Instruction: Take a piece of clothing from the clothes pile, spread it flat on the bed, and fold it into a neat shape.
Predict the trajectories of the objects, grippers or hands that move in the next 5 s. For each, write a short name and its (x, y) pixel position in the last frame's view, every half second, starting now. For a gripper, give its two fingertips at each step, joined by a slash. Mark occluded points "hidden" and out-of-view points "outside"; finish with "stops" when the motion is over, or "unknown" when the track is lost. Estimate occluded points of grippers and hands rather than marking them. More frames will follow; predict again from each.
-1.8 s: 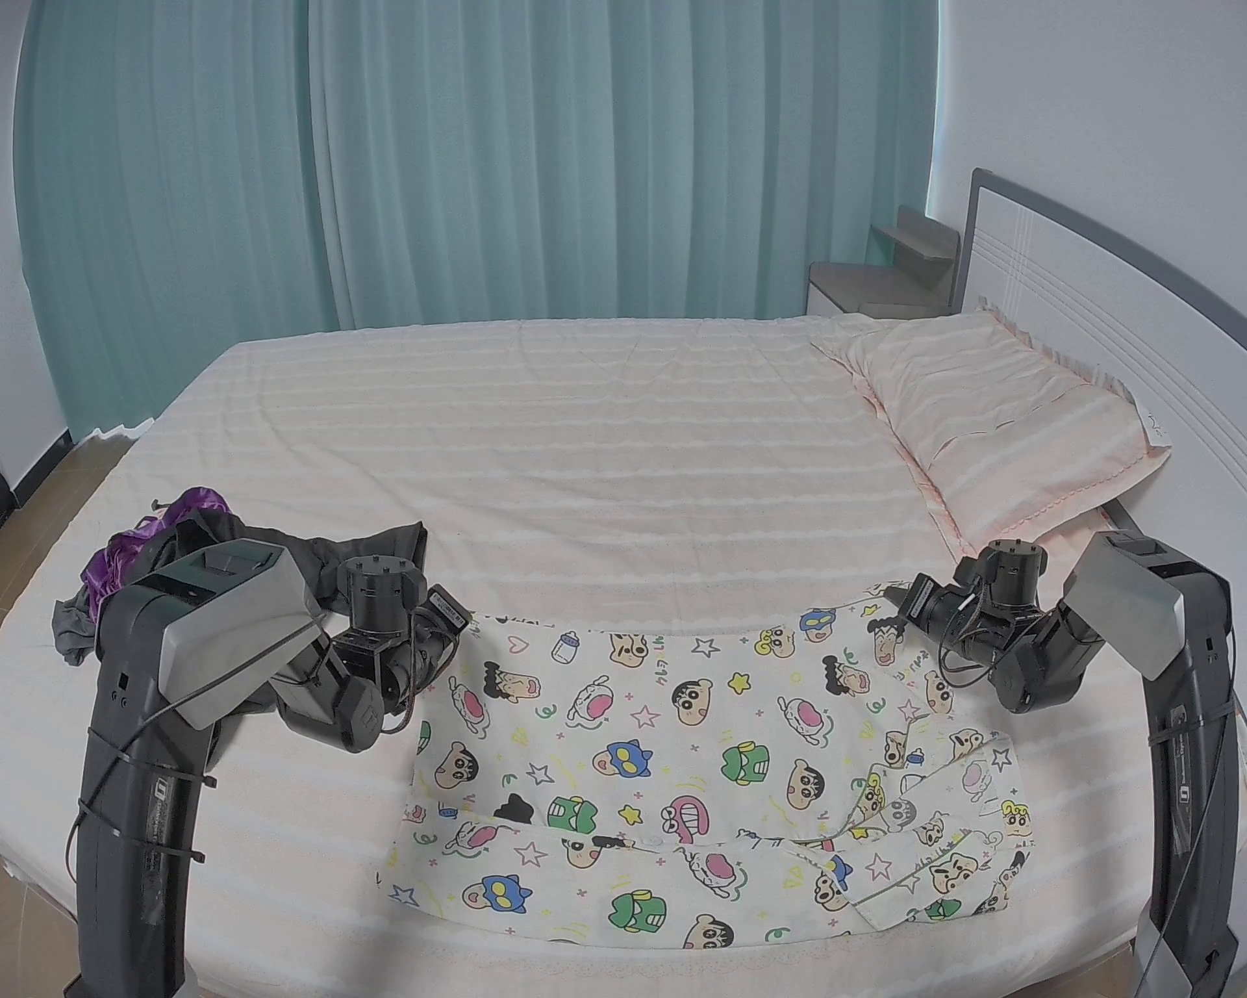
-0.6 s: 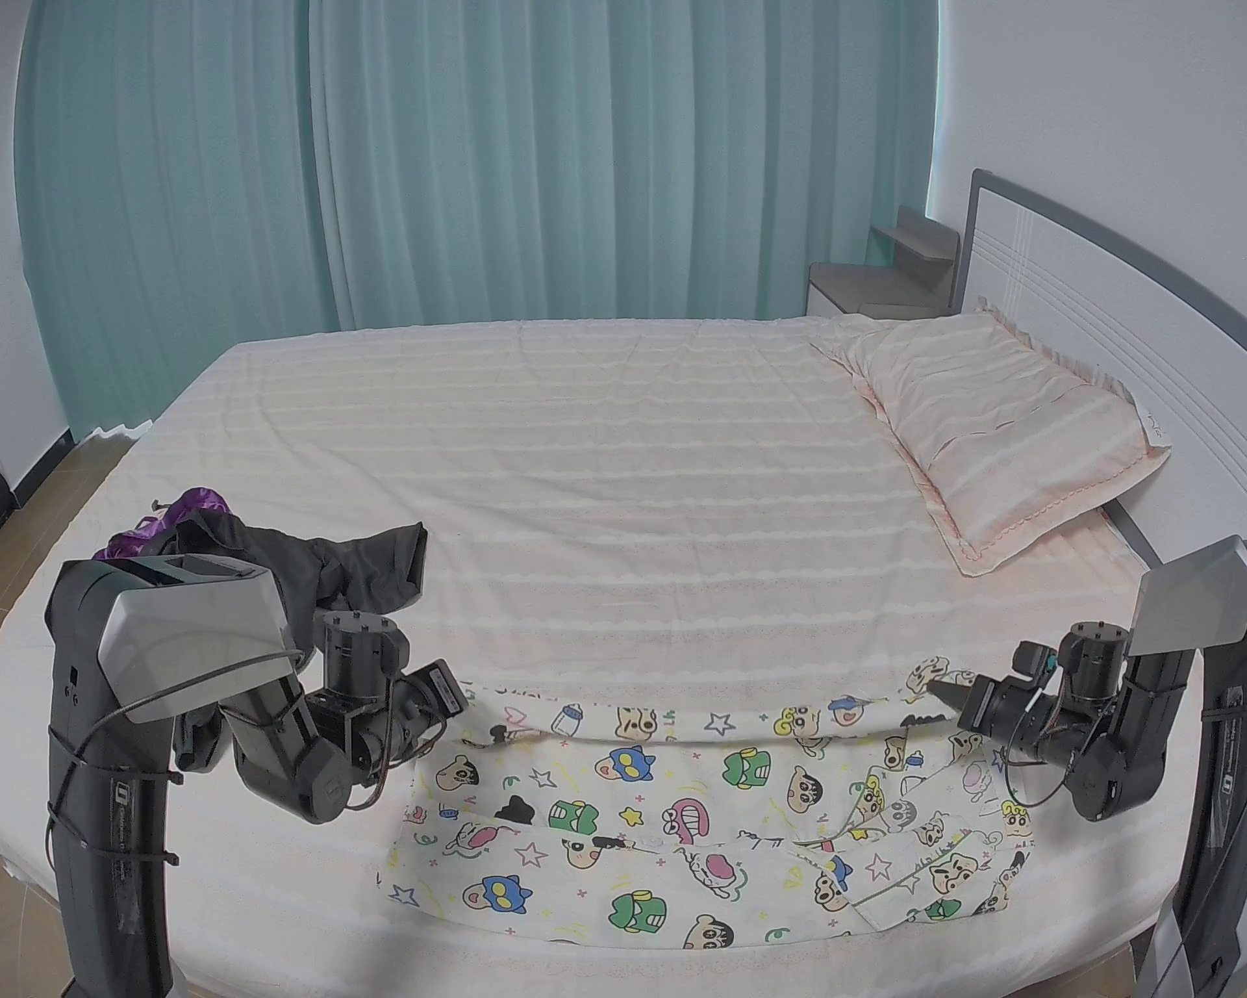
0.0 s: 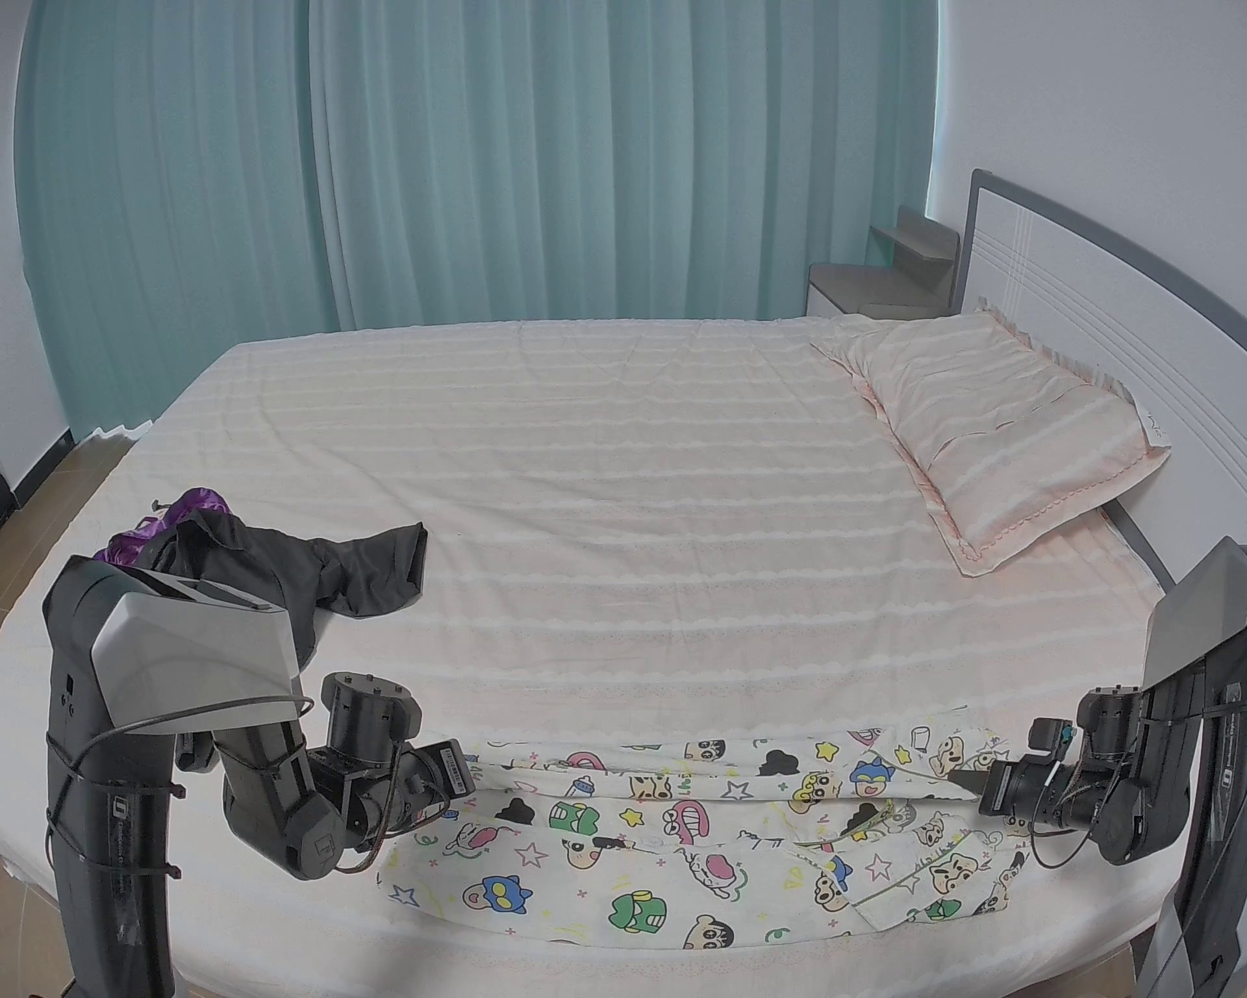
robot's left gripper: (445, 758)/(449, 757) (438, 763)/(442, 762) (440, 757)/(443, 756) (439, 768)/(448, 766) (374, 764)/(450, 739) (371, 790)/(423, 731) (357, 849)/(395, 776) (357, 842)/(393, 768) (358, 818)/(393, 742) stops
robot's right gripper: (953, 774)/(956, 774) (961, 795)/(963, 795) (974, 803)/(976, 803) (970, 818)/(975, 817) (986, 783)/(1030, 793) (997, 740)/(1036, 777) (966, 730)/(1015, 767) (963, 757)/(1012, 798) (959, 770)/(1005, 808) (981, 793)/(983, 794) (989, 742)/(991, 744)

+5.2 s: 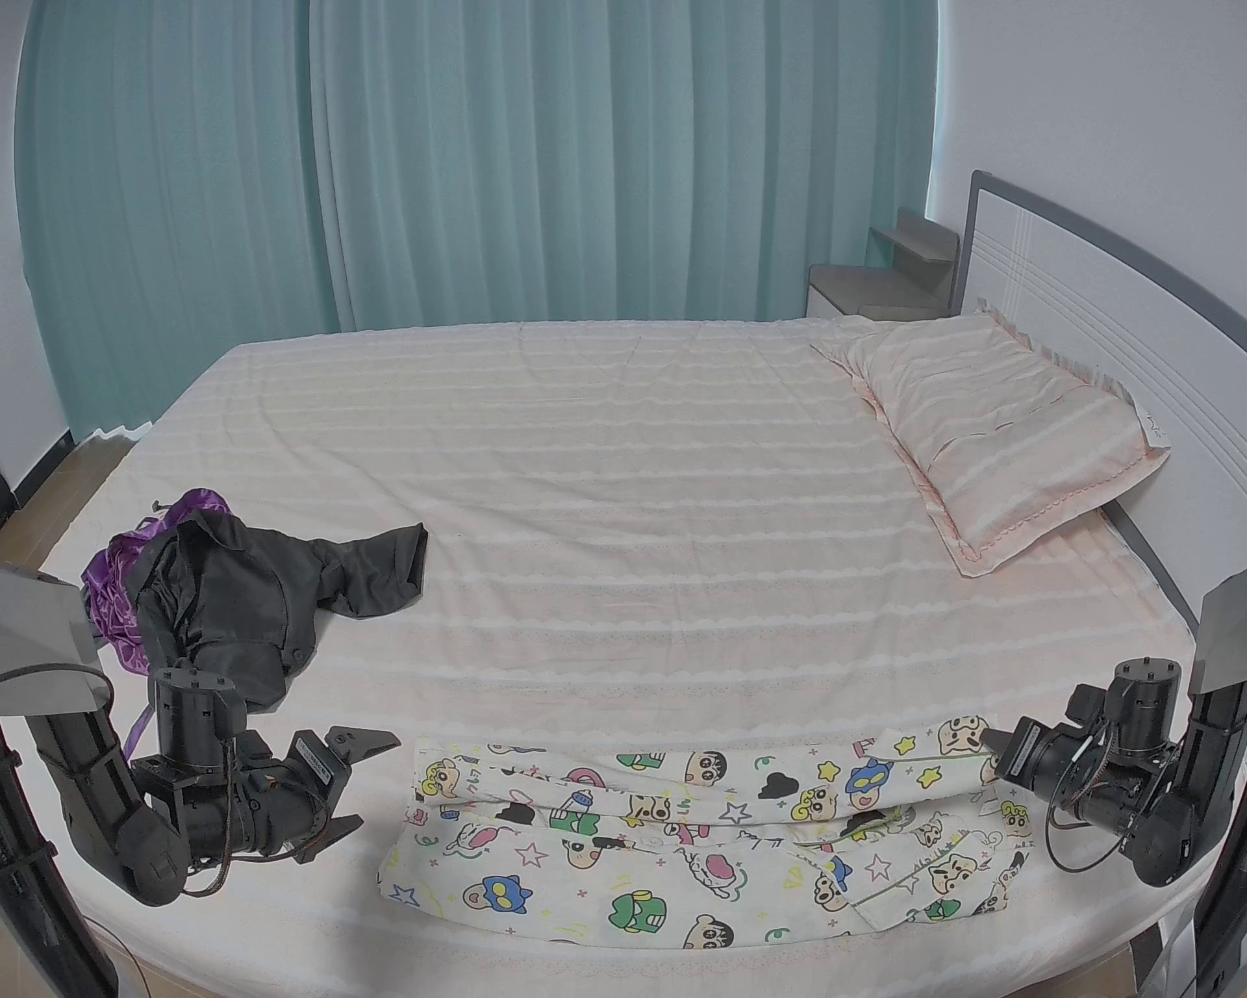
white cartoon-print garment: (707, 836) (705, 834) (705, 835) (705, 836) (705, 836) (705, 836) (708, 836) (744, 837) (772, 836) stops
robot's left gripper: (360, 817)/(396, 742) (361, 817)/(397, 743) (362, 819)/(398, 746) (362, 818)/(398, 744) (364, 815)/(401, 741) (371, 816)/(410, 744) (374, 817)/(414, 746) (374, 818)/(415, 748) (410, 782)/(472, 730) (490, 762)/(568, 728) (479, 766)/(559, 739)
robot's right gripper: (985, 734)/(988, 735) (968, 716)/(970, 717) (948, 715)/(973, 723) (949, 680)/(1003, 710) (871, 732)/(923, 774) (889, 703)/(931, 758) (920, 684)/(950, 750) stops

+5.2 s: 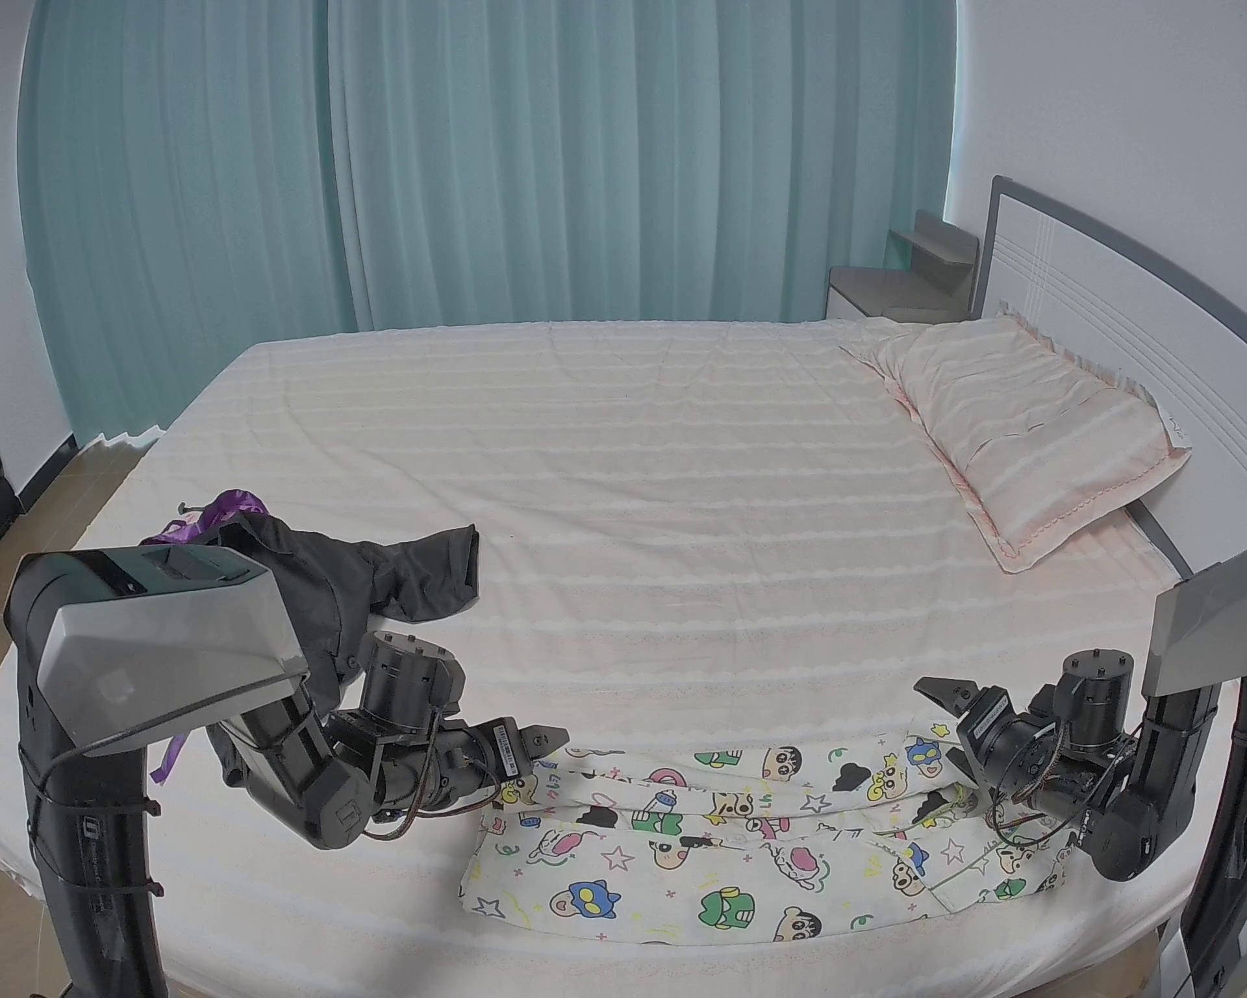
robot's left gripper: (482, 759)/(562, 736) (506, 761)/(550, 749) (521, 757)/(525, 756) (505, 806)/(509, 807) (490, 827)/(494, 828) (463, 823)/(518, 833) (439, 758)/(523, 745) (472, 788)/(552, 767) (477, 790)/(557, 777) (507, 777)/(511, 776) (507, 744)/(510, 743)

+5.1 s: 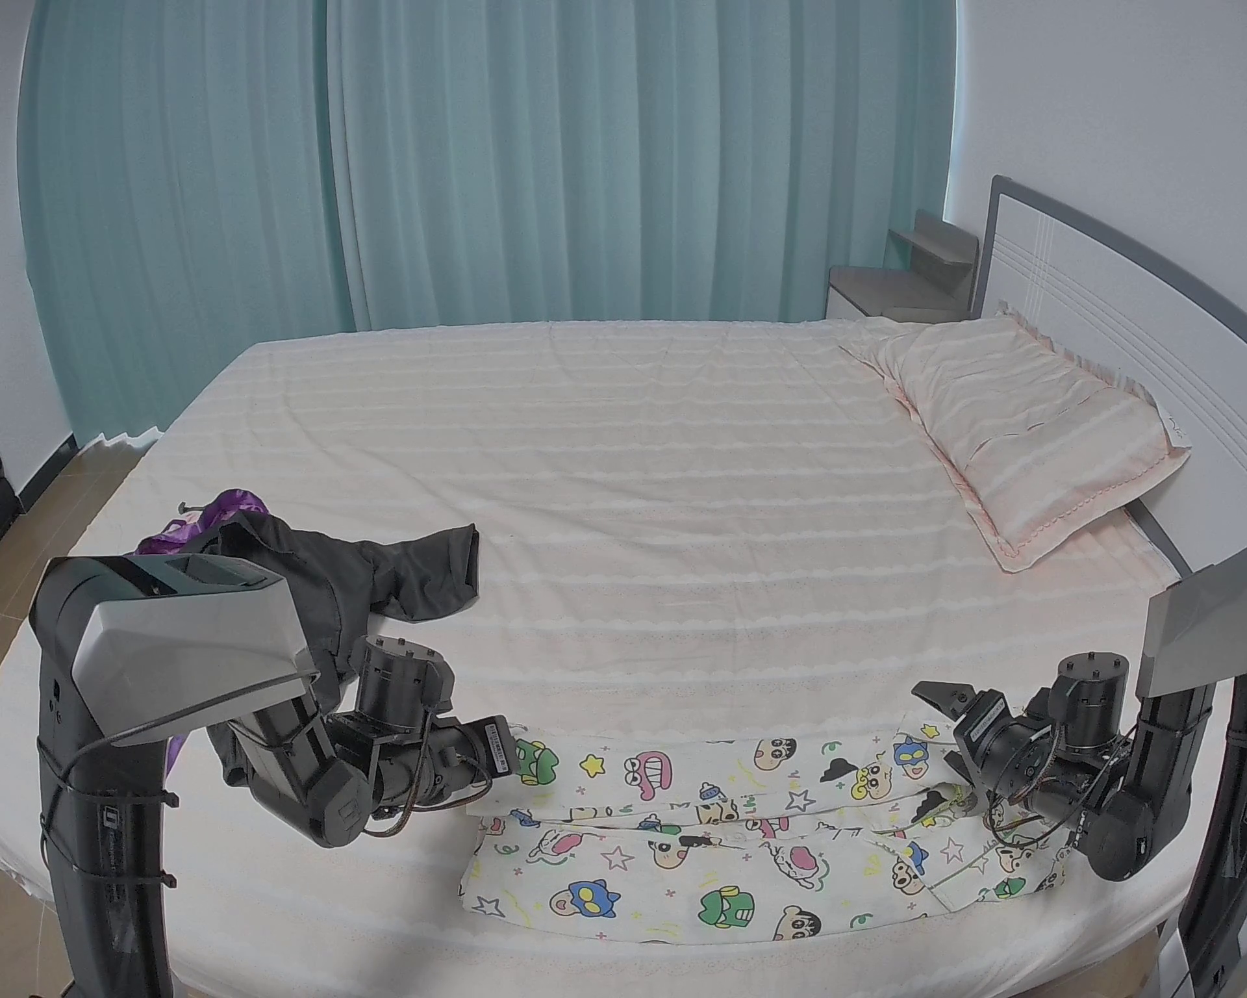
robot's left gripper: (508, 742)/(511, 741) (509, 726)/(513, 725) (487, 746)/(536, 733) (424, 779)/(491, 736) (411, 796)/(461, 728) (409, 795)/(458, 728) (409, 796)/(458, 729) stops
robot's right gripper: (919, 690)/(949, 754) (919, 689)/(949, 754) (920, 689)/(951, 754) (951, 684)/(990, 743) (985, 720)/(1022, 783) (973, 751)/(1012, 811) (983, 744)/(1004, 778) (1013, 768)/(1015, 771) (1017, 786)/(1019, 789) (1017, 799)/(1019, 801) (1009, 749)/(1052, 802)

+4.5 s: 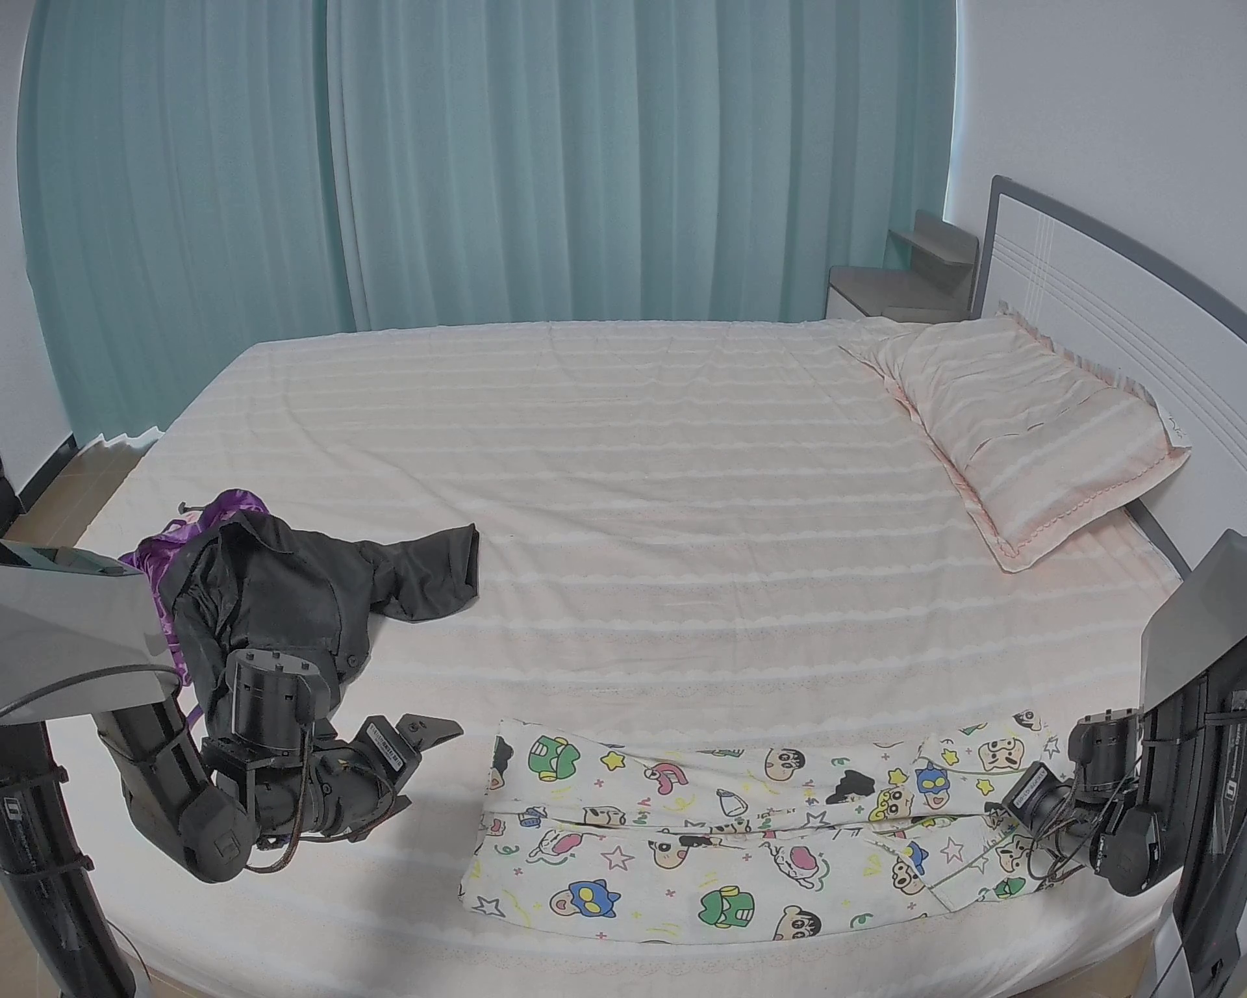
white cartoon-print garment: (774, 830) (774, 830) (774, 830) (774, 830) (774, 830) (773, 830) (762, 827) (711, 822) (661, 817) (567, 810) (539, 807)
robot's left gripper: (408, 797)/(458, 731) (414, 800)/(466, 735) (438, 801)/(520, 777) (466, 790)/(551, 780) (476, 803)/(563, 807) (481, 807)/(568, 822) (520, 819)/(526, 820) (481, 789)/(488, 789) (403, 759)/(409, 759) (266, 723)/(270, 721) (258, 680)/(263, 677)
robot's right gripper: (1017, 799)/(1019, 801) (1009, 749)/(1052, 802) (1056, 686)/(1093, 746) (1061, 666)/(1098, 727) stops

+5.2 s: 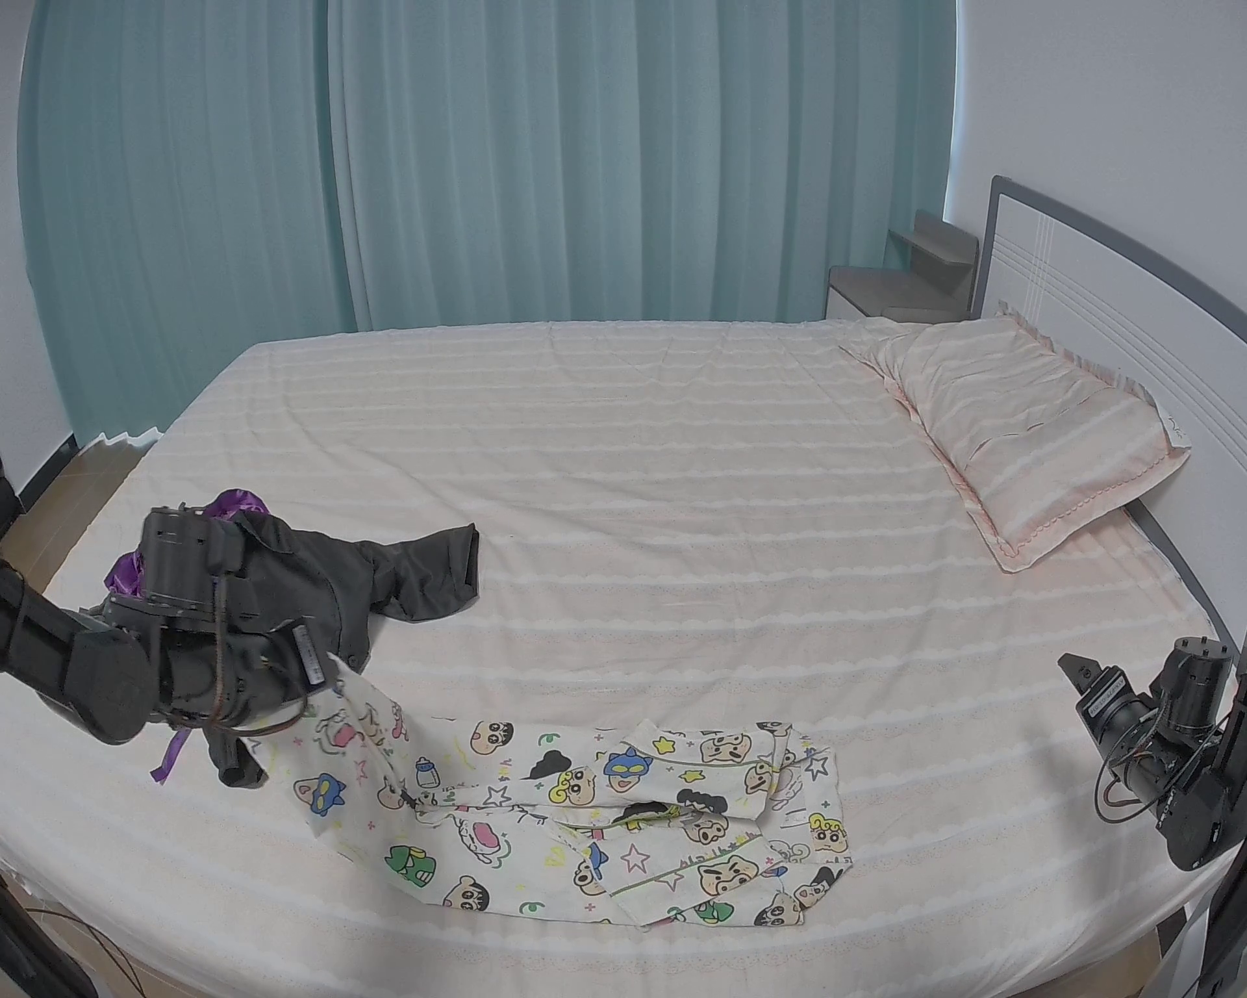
white cartoon-print garment: (553, 807) (631, 803) (664, 797) (671, 793) (679, 808) (682, 819) (682, 819) (682, 814) (682, 797) (679, 789) (736, 788)
robot's left gripper: (329, 672)/(334, 670) (556, 687)/(564, 684) (707, 679)/(715, 676) (752, 643)/(760, 639) (712, 669)/(821, 617) (602, 741)/(706, 688) (442, 803)/(518, 730) (441, 823)/(505, 739) (438, 821)/(500, 736) (432, 804)/(485, 710) (431, 794)/(479, 700)
robot's right gripper: (1065, 662)/(1100, 724) (1064, 662)/(1099, 724) (1061, 664)/(1096, 725) (1057, 666)/(1093, 727) (1057, 666)/(1093, 727) (1056, 666)/(1092, 727) (1042, 674)/(1080, 734) (1017, 689)/(1055, 749) (1010, 693)/(1049, 753) (1001, 696)/(1042, 755) (994, 697)/(1034, 757)

